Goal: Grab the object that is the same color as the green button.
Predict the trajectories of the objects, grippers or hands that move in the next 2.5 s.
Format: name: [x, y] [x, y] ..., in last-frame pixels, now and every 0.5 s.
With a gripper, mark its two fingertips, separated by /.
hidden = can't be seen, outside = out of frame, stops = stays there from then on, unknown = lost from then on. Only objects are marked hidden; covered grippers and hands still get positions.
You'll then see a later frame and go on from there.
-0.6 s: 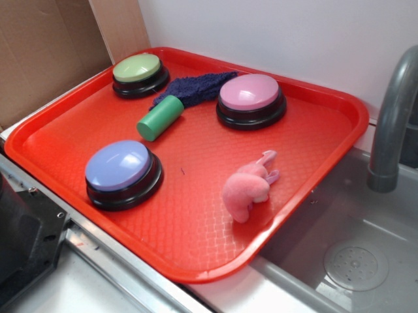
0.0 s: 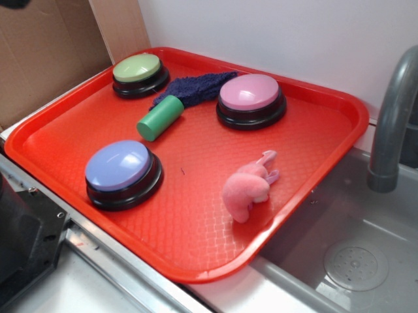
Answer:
green cylinder: [160, 118] [160, 118] [160, 118] [160, 118] [150, 111] [119, 51]
robot's right gripper: outside/[27, 8] [69, 43]/[102, 55] [128, 96]/[165, 103] [146, 124]/[184, 135] [148, 123]/[177, 130] [118, 61]/[144, 72]

